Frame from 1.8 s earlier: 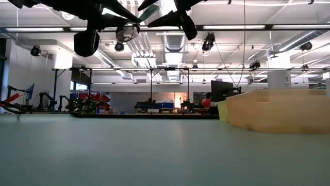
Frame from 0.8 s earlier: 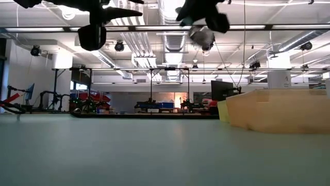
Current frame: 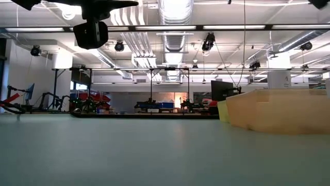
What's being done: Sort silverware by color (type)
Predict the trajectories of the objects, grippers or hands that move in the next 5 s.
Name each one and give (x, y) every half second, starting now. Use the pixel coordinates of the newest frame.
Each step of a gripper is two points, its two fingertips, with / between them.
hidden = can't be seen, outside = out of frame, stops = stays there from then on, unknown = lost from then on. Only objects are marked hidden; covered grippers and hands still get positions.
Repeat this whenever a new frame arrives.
robot's left gripper: (137, 1)/outside outside (123, 3)/outside (117, 6)/outside (106, 26)/(107, 21) (90, 35)/(91, 31) (92, 37)/(93, 33) (106, 59)/(107, 57) (99, 65)/(101, 63) (96, 63)/(98, 60) (94, 69)/(96, 67)
robot's right gripper: outside outside outside (273, 50)/(272, 62) (263, 70)/(266, 79) (251, 65)/(255, 74) (254, 68)/(261, 76) stops

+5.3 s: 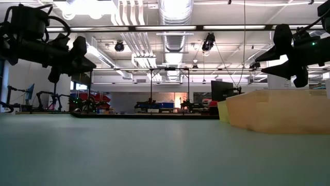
robot's left gripper: (93, 69)/(96, 67) (90, 62)/(93, 59) (87, 52)/(89, 49) (89, 57)/(91, 54) (91, 61)/(93, 59) (91, 65)/(94, 62) (92, 69)/(95, 67) (93, 73)/(95, 70) (93, 77)/(96, 75) (93, 82)/(96, 80) (93, 88)/(96, 86)

